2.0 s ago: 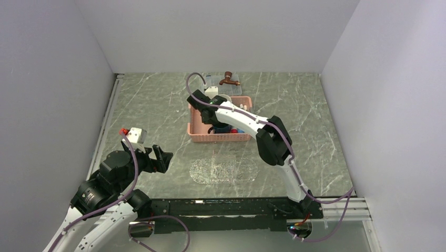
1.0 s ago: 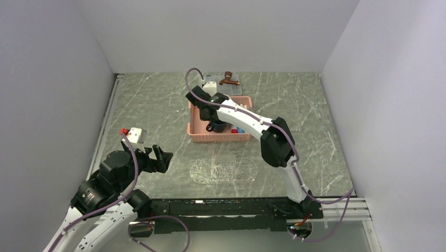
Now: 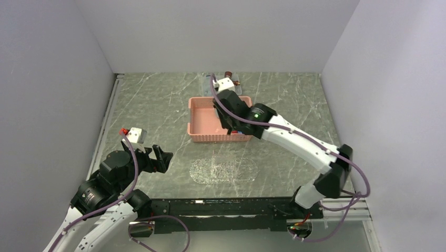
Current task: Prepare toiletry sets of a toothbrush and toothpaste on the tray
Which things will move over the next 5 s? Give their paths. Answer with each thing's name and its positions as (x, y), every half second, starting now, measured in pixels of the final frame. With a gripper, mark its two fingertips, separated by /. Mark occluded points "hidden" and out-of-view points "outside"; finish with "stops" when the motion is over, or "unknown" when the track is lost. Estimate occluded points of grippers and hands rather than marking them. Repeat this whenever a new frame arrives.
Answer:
dark blue mug: (231, 123) (248, 143) (251, 157) (252, 164) (252, 169) (251, 169) stops
robot's right gripper: (224, 117)/(225, 117) (243, 141)/(244, 140) (245, 159)/(245, 158) (248, 169)/(248, 168) (248, 173)/(248, 172) (245, 174)/(245, 173) (245, 174)/(245, 174) (245, 175)/(245, 174) (244, 174)/(245, 173) (243, 174)/(244, 171) (242, 172)/(243, 165)

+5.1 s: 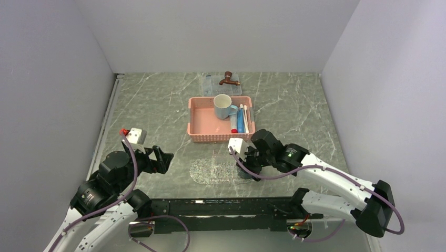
robot's left gripper: (153, 149)/(172, 154) (153, 149)/(172, 154) (158, 147)/(178, 152) (172, 132)/(193, 134) (188, 128)/(206, 120) (205, 129)/(219, 114) (214, 122)/(225, 105) (219, 116)/(227, 101) (218, 118)/(224, 107) (220, 114)/(223, 109) (219, 114)/(219, 114)
robot's right gripper: (241, 169)/(243, 162) (238, 146)/(242, 138) (244, 118)/(256, 113) (254, 119)/(269, 118) (265, 123)/(280, 125) (270, 124)/(286, 127) (272, 124)/(287, 127) (278, 125)/(293, 128) (282, 126)/(297, 130) (286, 128)/(301, 131) (286, 129)/(301, 132)

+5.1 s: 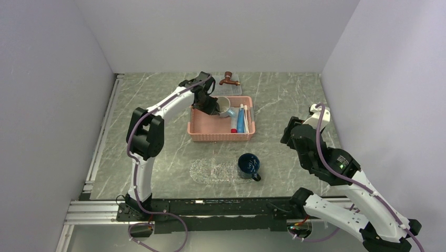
light blue mug: (223, 107) (217, 104) (209, 98) (202, 104) (188, 124) (184, 150) (188, 159) (193, 164) (195, 166) stops
robot's left gripper: (218, 114)/(219, 113) (209, 111)/(209, 110) (203, 102)/(204, 102) (192, 106)/(192, 106) (175, 126)/(176, 126) (172, 148)/(173, 148) (179, 158)/(180, 158) (183, 161)/(184, 161) (186, 163)/(187, 163) stops
robot's right gripper: (286, 129)/(301, 132) (285, 129)/(300, 132) (280, 130)/(295, 132) (272, 130)/(287, 130) (265, 132)/(279, 130) (261, 138)/(275, 136) (261, 142)/(274, 139) (260, 145)/(274, 142) (261, 147)/(274, 144) stops

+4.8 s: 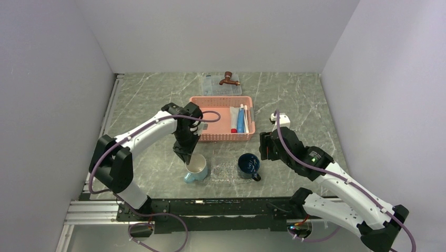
robot's left gripper: (187, 163)/(188, 163) (188, 162)/(189, 162) (188, 161)/(189, 162) (188, 161)/(190, 162) (186, 161)/(190, 162) (185, 156)/(189, 158) (181, 145)/(188, 148) (170, 135)/(180, 140) (155, 137)/(172, 143) (155, 142)/(175, 150) (157, 142)/(177, 149)
robot's right gripper: (260, 148)/(274, 146) (260, 149)/(274, 147) (260, 150)/(274, 147) (260, 150)/(274, 147) (260, 150)/(274, 147) (259, 150)/(274, 147) (256, 143)/(272, 140) (246, 133)/(261, 130) (233, 121)/(247, 119) (233, 119)/(244, 118) (238, 120)/(247, 120)

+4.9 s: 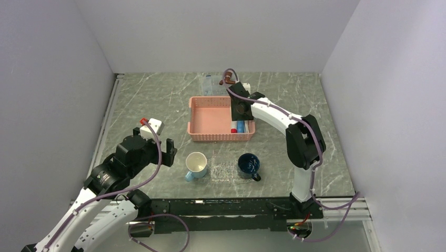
blue toothpaste tube: (240, 120) (240, 120) (239, 120) (241, 115) (241, 106) (232, 122) (222, 144) (219, 157) (216, 162) (214, 164) (212, 164)
robot's left gripper: (155, 142)/(176, 149) (157, 142)/(178, 149) (157, 142)/(178, 149) (157, 142)/(178, 150) (158, 142)/(179, 150) (166, 128)/(185, 139) (179, 131)/(193, 147) (194, 145)/(202, 159) (198, 152)/(202, 161) (198, 155)/(200, 161) (199, 157)/(200, 160)
robot's right gripper: (237, 119)/(246, 119) (237, 123)/(244, 123) (238, 125)/(241, 125) (240, 121)/(243, 121) (241, 105)/(244, 105) (229, 118)/(231, 117) (222, 146)/(223, 143) (221, 162)/(221, 159) (216, 167)/(216, 164) (213, 169)/(213, 166) (211, 169)/(211, 165)

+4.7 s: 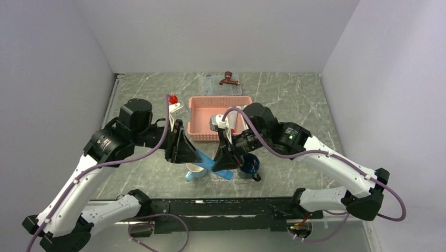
blue toothpaste tube: (213, 164) (212, 164) (211, 163) (210, 153) (210, 152) (215, 151) (216, 147) (217, 149) (217, 151) (218, 153) (217, 156)
robot's left gripper: (199, 156)/(201, 160) (199, 158)/(200, 160) (201, 158)/(201, 158) (201, 148)/(201, 148) (206, 148)/(206, 148) (215, 149)/(215, 149) (216, 145)/(216, 145) (217, 148)/(217, 148) (217, 150)/(217, 150) (219, 151)/(219, 151) (218, 154)/(218, 154)
robot's right gripper: (212, 170)/(212, 166) (211, 169)/(211, 165) (212, 170)/(211, 158) (224, 152)/(231, 140) (242, 144)/(254, 138) (255, 146)/(267, 144) (257, 147)/(270, 145) stops

